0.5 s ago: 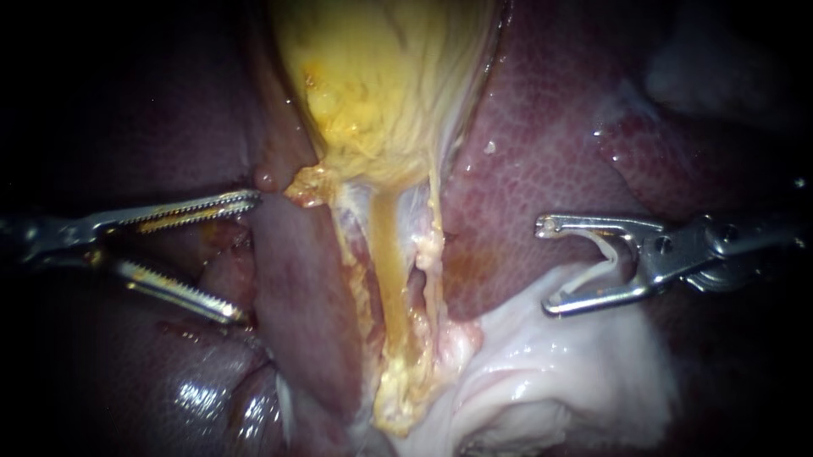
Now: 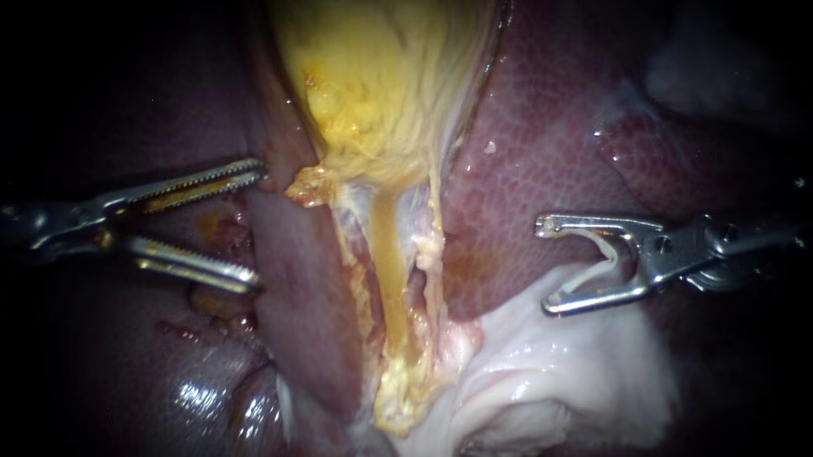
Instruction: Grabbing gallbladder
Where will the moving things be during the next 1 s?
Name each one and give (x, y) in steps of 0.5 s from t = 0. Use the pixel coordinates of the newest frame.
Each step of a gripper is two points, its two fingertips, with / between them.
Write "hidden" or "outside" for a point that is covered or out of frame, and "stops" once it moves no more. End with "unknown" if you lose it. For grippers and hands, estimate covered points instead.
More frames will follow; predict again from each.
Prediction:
left gripper: (264, 168)/(258, 283) (308, 153)/(315, 240) (348, 187)/(348, 199)

